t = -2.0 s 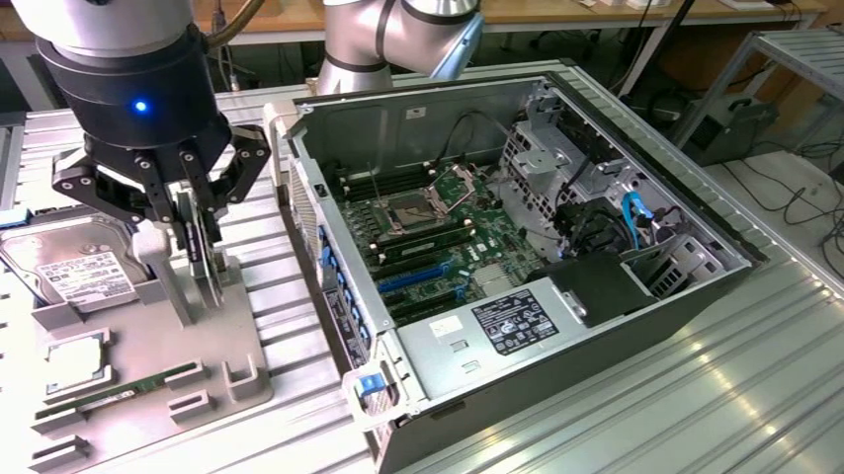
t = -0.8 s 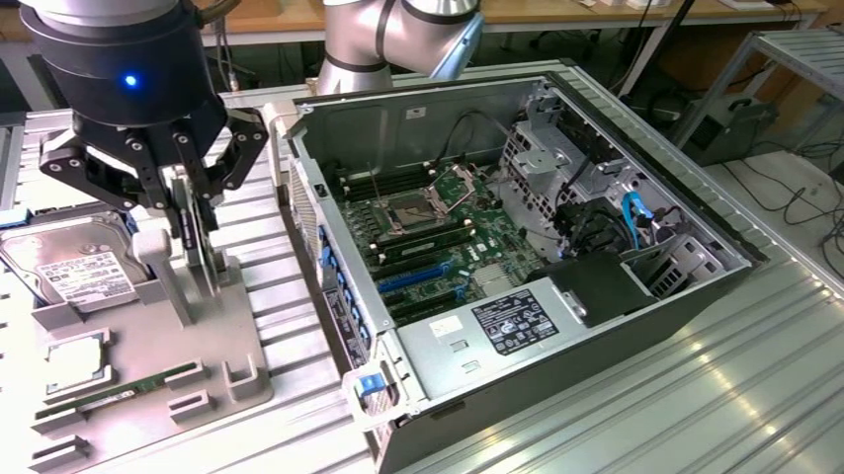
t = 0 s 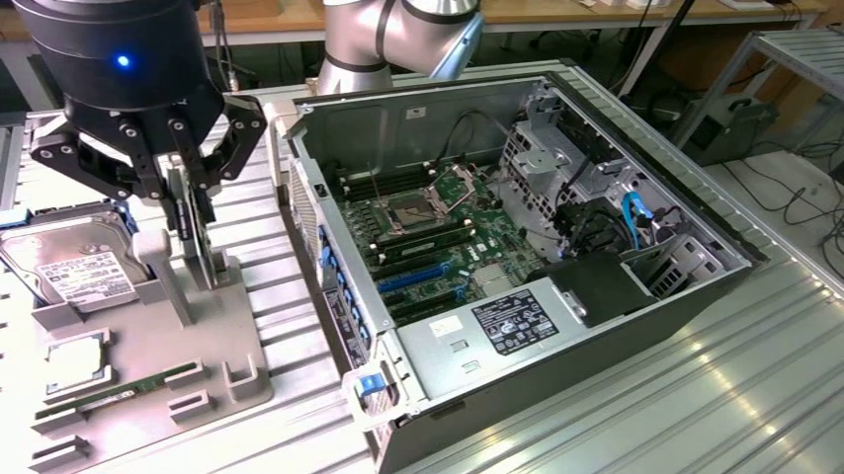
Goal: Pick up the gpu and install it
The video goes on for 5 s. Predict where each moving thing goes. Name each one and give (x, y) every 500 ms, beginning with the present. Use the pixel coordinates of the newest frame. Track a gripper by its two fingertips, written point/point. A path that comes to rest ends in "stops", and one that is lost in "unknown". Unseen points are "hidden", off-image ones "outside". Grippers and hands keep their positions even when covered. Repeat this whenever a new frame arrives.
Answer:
graphics card: (193, 225) (191, 220) (189, 215) (187, 209) (185, 204) (182, 198) (181, 192) (178, 186) (175, 180) (172, 173) (169, 167)
gripper: (205, 215)/(180, 221) (203, 211)/(178, 216) (201, 206)/(176, 212) (200, 202)/(174, 207) (198, 197)/(172, 202) (197, 192)/(170, 197) (195, 188)/(168, 193) (194, 184)/(167, 189) (192, 178)/(164, 183) (189, 170)/(161, 175) (186, 162)/(157, 167)

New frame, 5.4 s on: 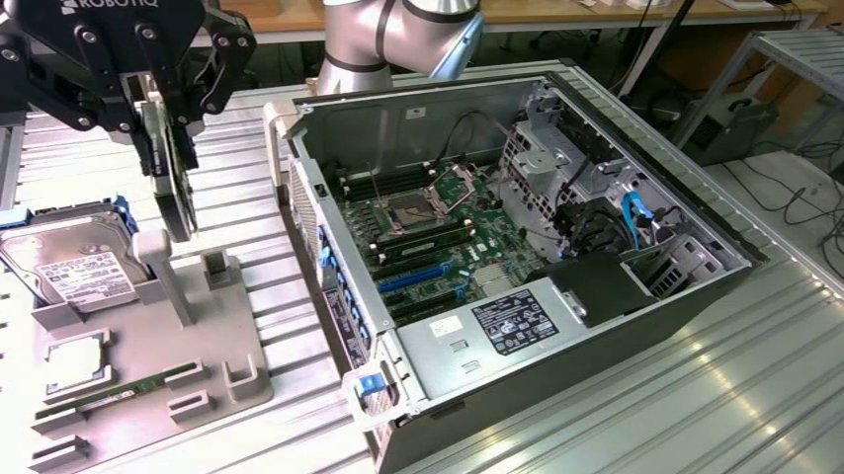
graphics card: (167, 162) (174, 160) (181, 159) (187, 158) (197, 156) (206, 155) (215, 153) (225, 151) (235, 150) (244, 149) (253, 148)
gripper: (186, 162)/(157, 167) (190, 161)/(161, 166) (200, 160)/(172, 165) (206, 159)/(178, 164) (213, 158)/(185, 162) (222, 156)/(194, 161) (231, 155)/(204, 159) (240, 153)/(214, 158) (248, 152)/(222, 157) (255, 151)/(230, 155) (263, 150)/(238, 154)

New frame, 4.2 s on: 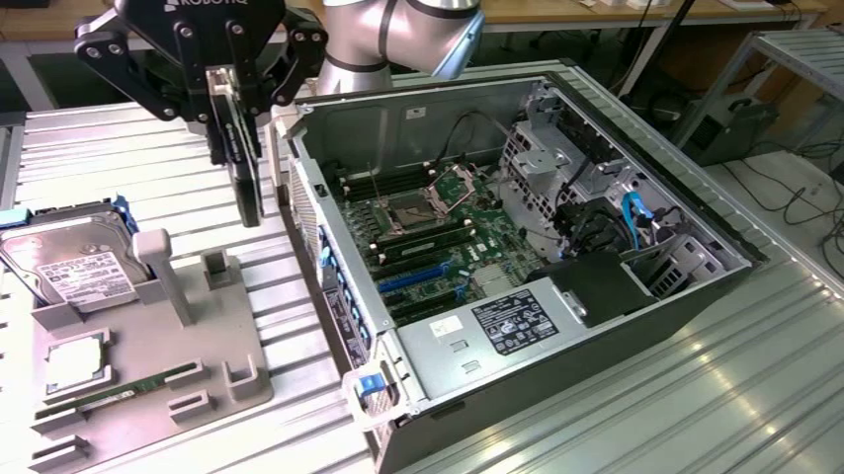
graphics card: (239, 150) (247, 149) (256, 148) (265, 147) (273, 146) (282, 145) (290, 144) (299, 142) (307, 141) (313, 140) (320, 139)
gripper: (251, 152)/(225, 156) (258, 151)/(233, 155) (266, 149)/(241, 153) (273, 148)/(249, 152) (281, 147)/(256, 151) (291, 145)/(266, 150) (298, 144)/(274, 148) (305, 143)/(281, 147) (311, 142)/(287, 146) (317, 141)/(293, 145) (324, 140)/(301, 144)

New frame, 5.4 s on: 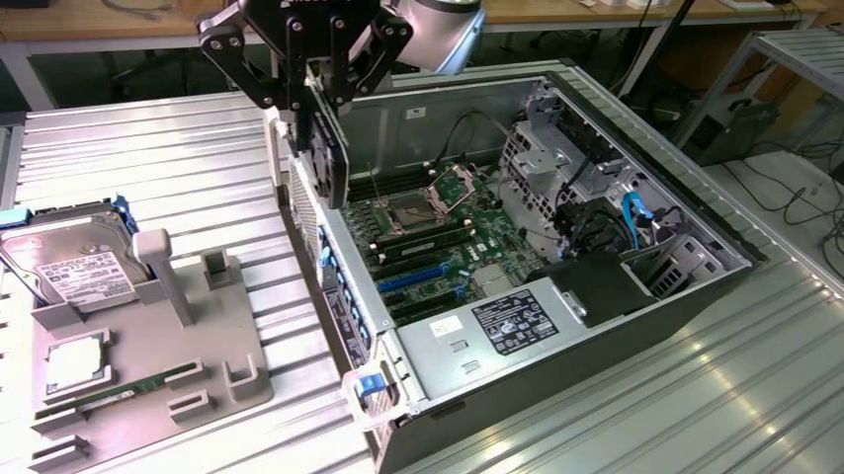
graphics card: (326, 138) (333, 137) (340, 137) (346, 137) (353, 136) (359, 136) (365, 136) (373, 134) (381, 133) (386, 133) (393, 132)
gripper: (329, 139)/(307, 143) (335, 139)/(312, 142) (340, 138)/(317, 141) (345, 137)/(323, 141) (351, 136)/(329, 140) (358, 135)/(336, 138) (363, 134)/(342, 138) (370, 133)/(349, 136) (376, 132)/(355, 136) (383, 131)/(363, 134) (387, 130)/(367, 134)

